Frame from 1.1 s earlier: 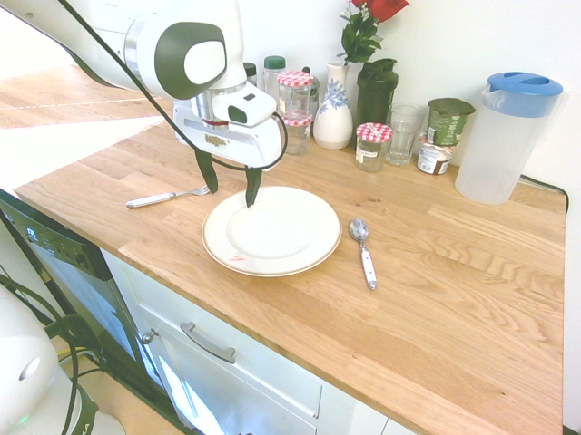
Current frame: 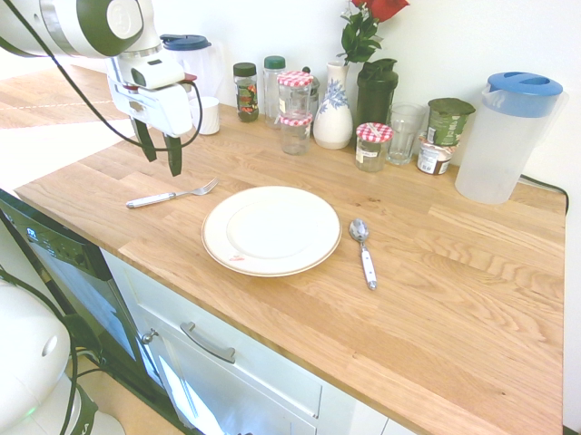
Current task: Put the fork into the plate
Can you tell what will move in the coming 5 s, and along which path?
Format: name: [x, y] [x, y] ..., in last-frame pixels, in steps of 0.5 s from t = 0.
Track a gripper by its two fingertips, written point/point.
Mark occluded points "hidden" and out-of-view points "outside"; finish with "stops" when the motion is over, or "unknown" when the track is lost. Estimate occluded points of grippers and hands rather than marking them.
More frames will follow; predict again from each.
metal fork with white handle: [173, 195] [173, 195] [173, 195] [173, 195] [174, 196] [173, 197] [192, 184] [224, 160] [244, 186] [255, 198] [254, 212]
gripper: [173, 170]/[151, 156] [156, 195]/[139, 176] [152, 207]/[136, 187] [156, 210]/[142, 190] [155, 207]/[146, 195] [154, 204]/[151, 200] [171, 193]/[169, 190] [208, 163]/[206, 161] [222, 198]/[221, 195] [232, 205]/[230, 203] [230, 219]/[229, 216]

